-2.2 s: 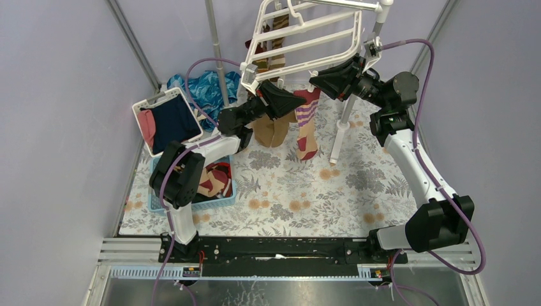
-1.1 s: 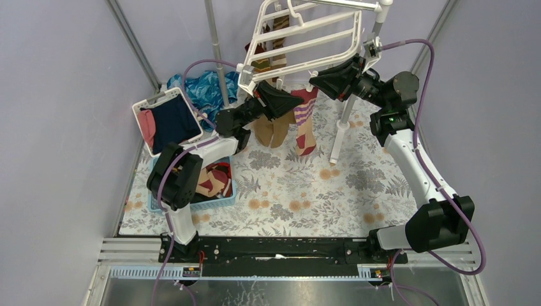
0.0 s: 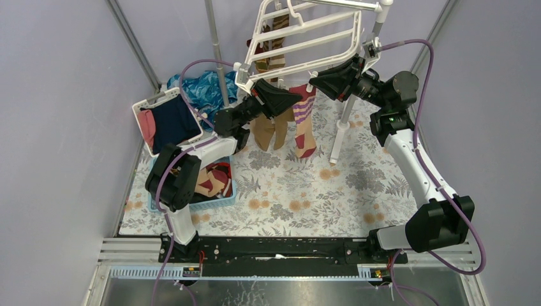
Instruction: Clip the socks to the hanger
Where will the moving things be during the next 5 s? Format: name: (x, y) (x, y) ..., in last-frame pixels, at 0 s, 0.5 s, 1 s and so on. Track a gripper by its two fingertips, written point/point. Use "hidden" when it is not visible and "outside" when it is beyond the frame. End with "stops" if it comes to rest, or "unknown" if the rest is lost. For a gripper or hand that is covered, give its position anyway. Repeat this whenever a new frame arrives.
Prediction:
tan sock with maroon toe and purple stripes: (303, 121) (303, 122) (300, 121) (297, 119) (293, 118) (290, 117) stops
robot's left gripper: (297, 91)/(297, 91) (298, 91)/(298, 91) (297, 90)/(296, 92) (285, 94)/(285, 100) (272, 94)/(279, 107) (267, 103)/(278, 121) (253, 109)/(262, 129) (253, 103)/(266, 124) (254, 99)/(267, 119) (250, 102)/(265, 122) (249, 113)/(263, 133)
robot's right gripper: (309, 80)/(311, 76) (308, 83)/(311, 76) (307, 93)/(312, 76) (313, 104)/(321, 86) (313, 113)/(319, 93) (313, 136)/(317, 110) (330, 148)/(336, 128) (328, 167)/(327, 143) (327, 153)/(325, 131) (318, 153)/(325, 131) (296, 126)/(305, 105)

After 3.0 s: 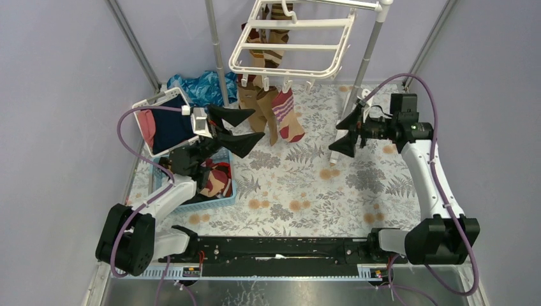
robot's left gripper: (253, 109)/(262, 129) (252, 104)/(265, 125) (254, 99)/(267, 120) (250, 102)/(265, 122) (249, 112)/(263, 133) (249, 113)/(264, 133) (256, 106)/(272, 125) (256, 103)/(271, 121) (257, 100)/(272, 118) (263, 92)/(273, 106) (267, 89)/(274, 99)
robot's right gripper: (328, 147)/(335, 128) (328, 167)/(328, 143) (326, 154)/(324, 132) (319, 155)/(325, 132) (297, 126)/(307, 105) (286, 105)/(297, 83) (278, 102)/(289, 80) (273, 96)/(283, 74) (272, 88)/(282, 67) stops

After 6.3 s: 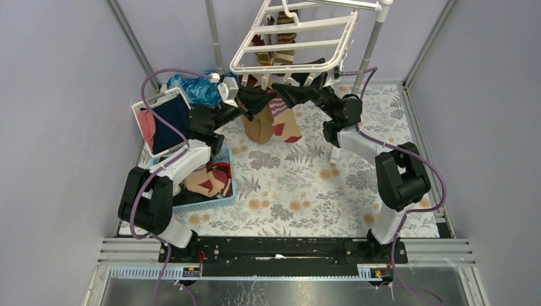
robot's left gripper: (273, 90)/(273, 90) (272, 89)/(272, 89) (272, 88)/(272, 88) (272, 86)/(272, 86) (270, 85)/(270, 85) (267, 81)/(267, 81) (266, 80)/(266, 80) stops
robot's right gripper: (273, 83)/(281, 65) (276, 79)/(284, 62) (278, 75)/(283, 65) (277, 77)/(284, 62) (280, 74)/(288, 59) (277, 80)/(283, 61) (276, 80)/(283, 61) (277, 76)/(283, 60) (278, 72)/(281, 65) stops

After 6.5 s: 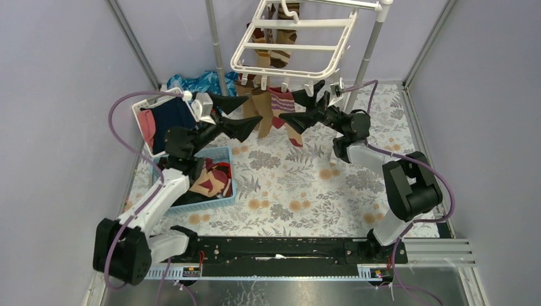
tan sock with maroon toe and purple stripes: (212, 182) (212, 182) (212, 182) (212, 182) (212, 182) (212, 182) (212, 177) (220, 170) (246, 170) (273, 170) (299, 170)
robot's left gripper: (247, 96)/(261, 113) (224, 121)/(244, 135) (209, 153)/(231, 153) (191, 159)/(215, 152) (198, 169)/(204, 166) (202, 171)/(205, 169) (199, 155)/(199, 155) (218, 147)/(218, 147) (272, 156)/(272, 156) (299, 150)/(299, 150) (299, 148)/(299, 148)
robot's right gripper: (280, 114)/(285, 94) (300, 130)/(309, 111) (316, 163)/(325, 144) (321, 176)/(329, 157) (322, 179)/(331, 161) (323, 180)/(331, 161) (322, 181)/(330, 162) (323, 196)/(321, 173) (320, 180)/(320, 155) (319, 180)/(317, 154) (311, 176)/(311, 151)

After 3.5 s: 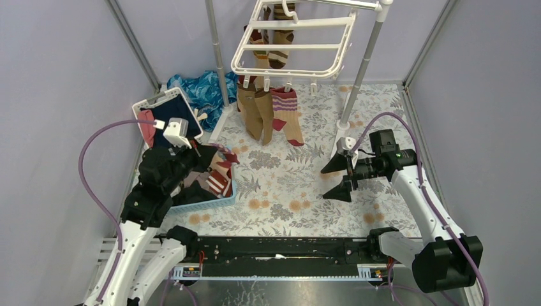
tan sock with maroon toe and purple stripes: (220, 170) (246, 170) (272, 170) (299, 170) (304, 167) (311, 173) (317, 193) (312, 195) (310, 196) (306, 193) (302, 192)
robot's left gripper: (217, 148)/(217, 148) (271, 156)/(271, 156) (299, 150)/(299, 150) (299, 148)/(299, 148) (297, 152)/(297, 152) (282, 164)/(290, 167) (291, 167)/(299, 195) (307, 173)/(312, 189) (310, 178)/(310, 178) (289, 182)/(289, 182) (297, 179)/(297, 179)
robot's right gripper: (323, 196)/(321, 173) (320, 180)/(320, 155) (319, 180)/(317, 154) (311, 177)/(311, 151) (309, 164)/(309, 159) (313, 173)/(313, 171) (312, 185)/(311, 184) (311, 187)/(311, 185) (312, 191)/(310, 182) (313, 196)/(308, 171) (307, 181)/(305, 170)

